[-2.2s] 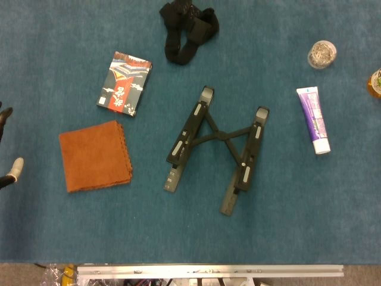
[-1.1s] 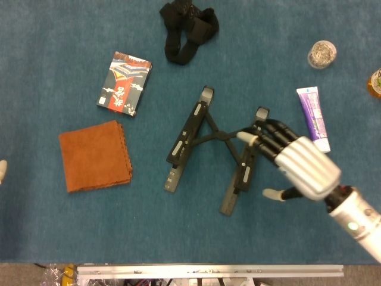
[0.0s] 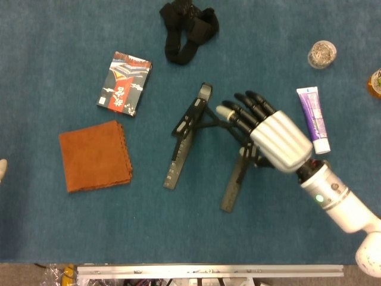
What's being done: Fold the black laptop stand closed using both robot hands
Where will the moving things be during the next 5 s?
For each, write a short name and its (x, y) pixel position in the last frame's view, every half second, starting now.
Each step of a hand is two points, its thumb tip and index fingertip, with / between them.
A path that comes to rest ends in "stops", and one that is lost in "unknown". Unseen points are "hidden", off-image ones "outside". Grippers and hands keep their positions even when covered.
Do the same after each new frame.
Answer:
black laptop stand: (217, 138) (219, 129) (224, 118) (229, 117) (231, 118) stops
right robot hand: (241, 151)/(217, 108) (255, 116)/(237, 73) (270, 94)/(258, 48) (278, 86)/(270, 35) (278, 85)/(271, 34) (284, 79)/(279, 25) (270, 106)/(260, 52) (252, 142)/(234, 91) (256, 154)/(238, 106) (262, 150)/(246, 104) (271, 148)/(258, 101)

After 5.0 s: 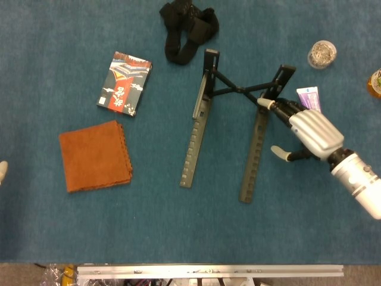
right robot hand: (272, 148)/(258, 101) (270, 152)/(255, 105) (267, 155)/(251, 108) (271, 146)/(258, 100) (241, 152)/(224, 103) (208, 150)/(190, 97) (189, 139)/(172, 87) (188, 134)/(173, 86) (195, 129)/(183, 82) (200, 141)/(183, 90) (241, 131)/(227, 73)

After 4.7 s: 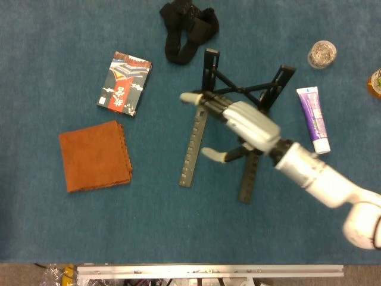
black laptop stand: (233, 117) (233, 117) (233, 117) (231, 122) (227, 135) (226, 138) stops
left robot hand: outside outside outside outside outside (29, 164)/(32, 113) (58, 164)/(72, 116) (100, 159)/(125, 117) (129, 152)/(158, 114) (148, 146)/(177, 109) (161, 143)/(189, 104)
right robot hand: (202, 150)/(181, 97) (266, 119)/(258, 57) (289, 111)/(286, 49) (280, 133)/(272, 73) (264, 168)/(247, 111) (272, 167)/(251, 112) (284, 170)/(252, 122) (296, 167)/(255, 127) (296, 160)/(255, 124) (285, 158)/(246, 127) (268, 165)/(229, 142)

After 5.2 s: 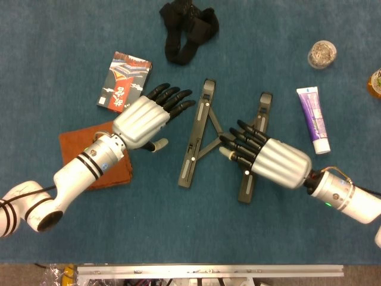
black laptop stand: (226, 139) (226, 139) (226, 139) (226, 139) (225, 138) (220, 137) (215, 137) (211, 136) stops
left robot hand: (167, 141)/(195, 102) (176, 143)/(206, 107) (180, 143)/(210, 108) (182, 143)/(211, 108) (183, 144)/(212, 109) (183, 147)/(213, 112) (184, 150)/(212, 115) (182, 151)/(209, 114) (175, 143)/(201, 106) (151, 126)/(174, 85) (119, 107)/(137, 59)
right robot hand: (261, 169)/(220, 149) (256, 169)/(214, 153) (255, 168)/(212, 152) (255, 168)/(213, 152) (253, 166)/(211, 150) (247, 165)/(203, 147) (242, 163)/(195, 144) (236, 162)/(188, 143) (234, 161)/(189, 141) (235, 160)/(188, 138) (236, 159)/(185, 133)

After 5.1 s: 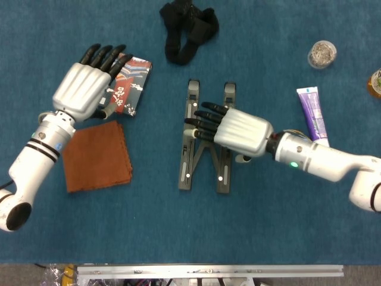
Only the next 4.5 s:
left robot hand: (115, 104)/(132, 55) (107, 100)/(119, 51) (102, 99)/(113, 49) (103, 98)/(113, 48) (104, 98)/(115, 48) (106, 99)/(117, 50) (105, 100)/(116, 51) (86, 101)/(94, 50) (47, 113)/(49, 60) (13, 131)/(11, 79)
right robot hand: (236, 159)/(185, 132) (235, 166)/(180, 153) (231, 168)/(176, 156) (228, 168)/(172, 153) (224, 167)/(169, 150) (217, 165)/(167, 147) (213, 156)/(168, 135) (251, 126)/(218, 88) (325, 111)/(315, 59) outside

